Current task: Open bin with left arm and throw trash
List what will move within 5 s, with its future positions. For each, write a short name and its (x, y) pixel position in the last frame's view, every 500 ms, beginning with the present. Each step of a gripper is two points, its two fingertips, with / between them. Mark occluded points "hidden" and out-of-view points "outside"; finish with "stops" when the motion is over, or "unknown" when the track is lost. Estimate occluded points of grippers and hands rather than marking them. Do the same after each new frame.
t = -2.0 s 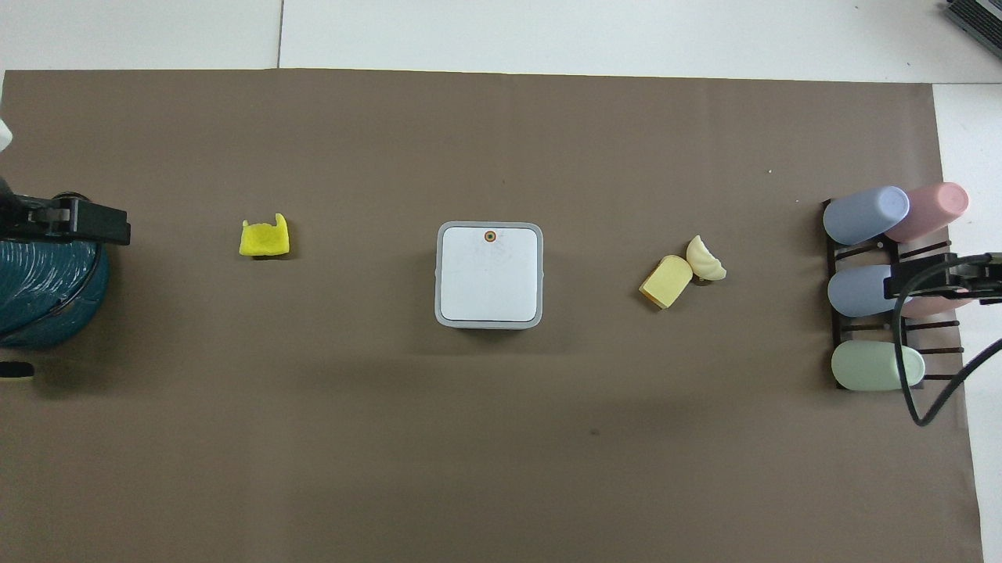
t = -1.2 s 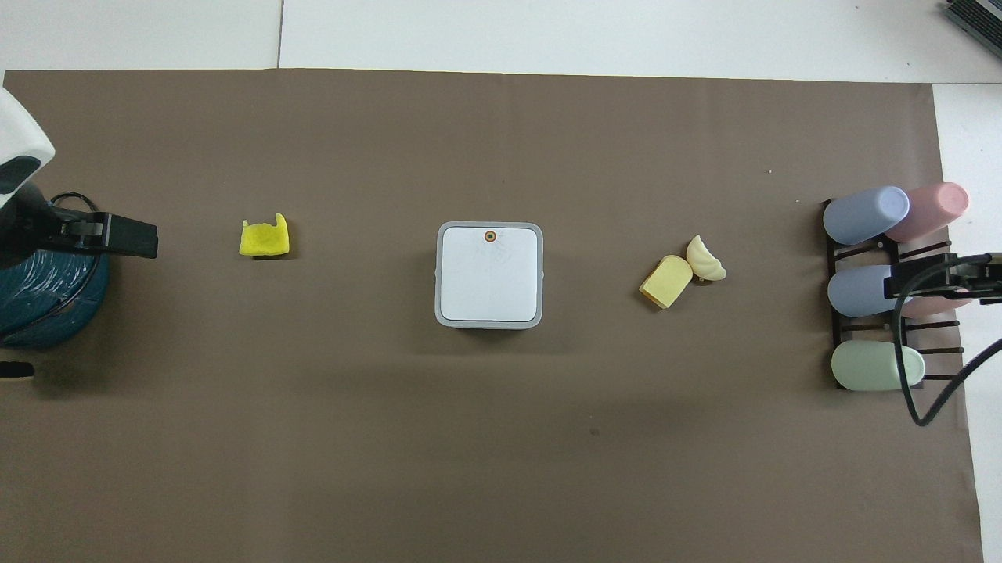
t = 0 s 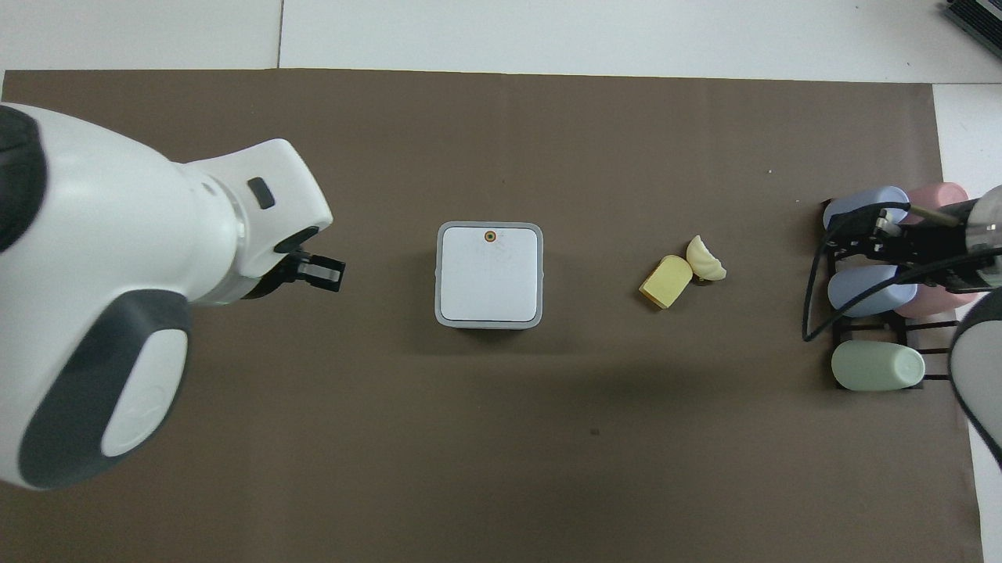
white bin lid: (488, 274) (488, 274) (488, 274) (488, 274) (488, 274) (488, 292) (488, 308) stops
yellow-orange fruit chunk: (665, 281) (665, 281) (665, 281) (665, 281) (667, 283) (667, 268) (604, 245) (508, 250) (477, 266) (490, 273) (487, 268)
robot's left gripper: (296, 266)/(295, 266) (442, 245)/(441, 245) (470, 236)/(470, 236) (491, 233)/(490, 233) (489, 237)/(488, 236) (441, 262)/(440, 262) (342, 241)/(307, 240) (275, 206)/(208, 206) (274, 215)/(210, 210) (277, 229)/(220, 224) (274, 243)/(226, 240)
robot's right gripper: (910, 275)/(835, 247) (744, 257)/(689, 227) (706, 275)/(658, 245) (695, 295)/(648, 267) (676, 288)/(661, 279) (684, 258)/(679, 256) (628, 227)/(624, 224) (514, 232)/(511, 228) (493, 264)/(475, 245) (508, 270)/(465, 224) (499, 276)/(453, 230)

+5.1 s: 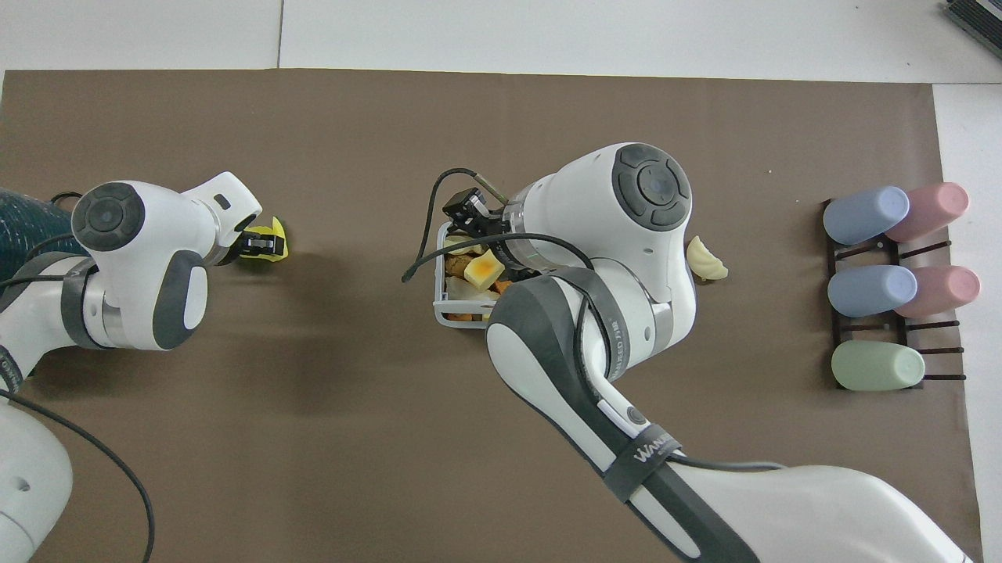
bright yellow peel piece: (265, 241) (275, 235) (329, 220) (418, 229) (483, 259) (465, 257) (466, 255) (467, 254) (469, 253) (480, 253) (496, 267)
pale fruit wedge: (705, 260) (705, 260) (705, 260) (704, 259) (706, 252) (700, 232) (609, 228) (518, 247) (494, 276) (502, 280) (515, 281)
robot's left gripper: (273, 245)/(229, 242) (259, 254)/(257, 254) (316, 218)/(314, 218) (418, 230)/(416, 230) (493, 250)/(456, 242) (453, 240)/(393, 228) (296, 214)/(225, 209) (135, 226)/(47, 228) (107, 229)/(14, 231) (156, 245)/(65, 241) (146, 234)/(55, 231)
robot's right gripper: (501, 274)/(455, 229) (660, 220)/(599, 201) (747, 234)/(695, 251) (734, 259)/(689, 282) (712, 264)/(699, 270) (720, 248)/(715, 249) (605, 228)/(600, 224) (488, 257)/(483, 253) (491, 279)/(488, 275) (509, 281)/(477, 250) (520, 272)/(473, 236)

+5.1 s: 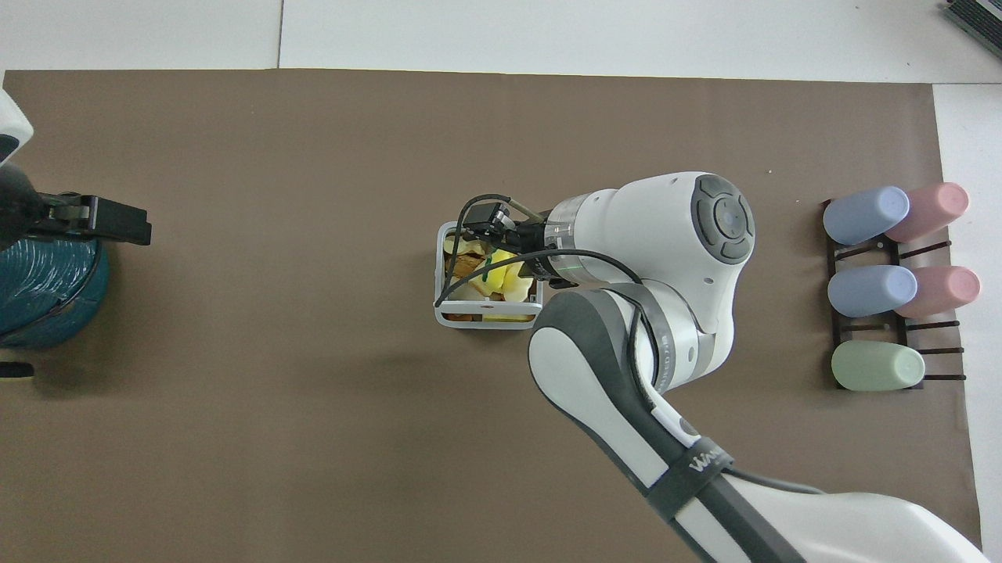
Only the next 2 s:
robot's left gripper: (144, 233)/(52, 231) (122, 227)/(28, 227) (124, 243)/(30, 243) (117, 254)/(23, 254) (118, 257)/(24, 257)
robot's right gripper: (520, 271)/(471, 236) (608, 221)/(541, 203) (831, 177)/(752, 166) (956, 238)/(871, 211) (982, 271)/(893, 253)

